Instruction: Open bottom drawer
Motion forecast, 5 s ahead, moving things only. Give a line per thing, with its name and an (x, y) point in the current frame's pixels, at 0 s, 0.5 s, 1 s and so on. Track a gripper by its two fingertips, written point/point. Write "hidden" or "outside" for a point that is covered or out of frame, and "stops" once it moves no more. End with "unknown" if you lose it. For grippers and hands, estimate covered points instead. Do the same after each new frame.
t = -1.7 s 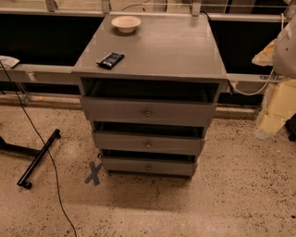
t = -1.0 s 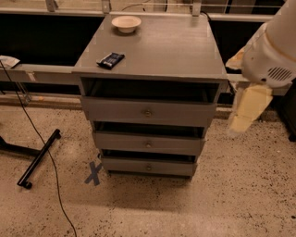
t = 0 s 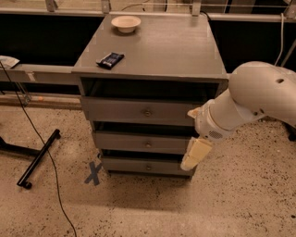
robot gripper with yellow fingers: (188, 113)/(184, 168) (185, 115)/(183, 169) (181, 123)/(177, 173) (176, 134)/(168, 178) (171, 145)/(160, 182) (169, 146)/(159, 183) (168, 148)/(159, 183) (171, 148)/(164, 184) (179, 151)/(173, 186) (187, 156)/(181, 190) (188, 160)/(183, 193)

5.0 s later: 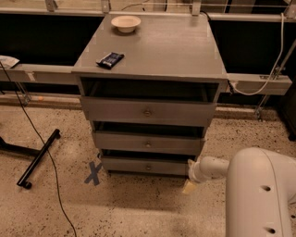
robot gripper with yellow fingers: (188, 160)/(183, 193) (182, 162)/(178, 194) (177, 160)/(174, 192) (174, 158)/(171, 189) (174, 156)/(171, 186) (175, 156)/(172, 185) (175, 156)/(172, 185) (176, 157)/(172, 184) (175, 158)/(171, 179) (175, 159)/(171, 180) (175, 161)/(172, 181)

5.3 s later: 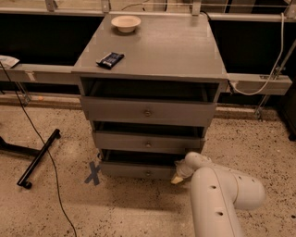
grey wooden drawer with round knob: (148, 163) (148, 166) (148, 168) (148, 169) stops
robot gripper with yellow fingers: (175, 162)/(172, 182) (179, 167)/(176, 187) (184, 173)/(179, 192) (185, 177)/(181, 194) (182, 179)/(179, 190) (178, 181)/(177, 186) (173, 177)/(172, 179) (168, 172)/(168, 175) (166, 169)/(166, 172) (169, 171)/(169, 173) (170, 173)/(170, 175)

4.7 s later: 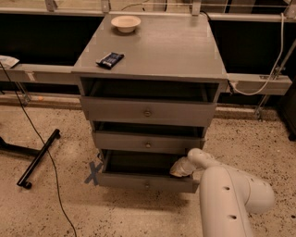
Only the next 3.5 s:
grey wooden drawer with round knob: (148, 169) (148, 171) (147, 173) (147, 176) (147, 181) (146, 185) stops
robot gripper with yellow fingers: (170, 172)/(170, 174) (171, 174)/(171, 176) (173, 177)/(173, 178) (176, 182)/(176, 184) (180, 191)/(180, 193) (183, 200)/(183, 202) (181, 200)/(182, 203) (179, 197)/(180, 199)

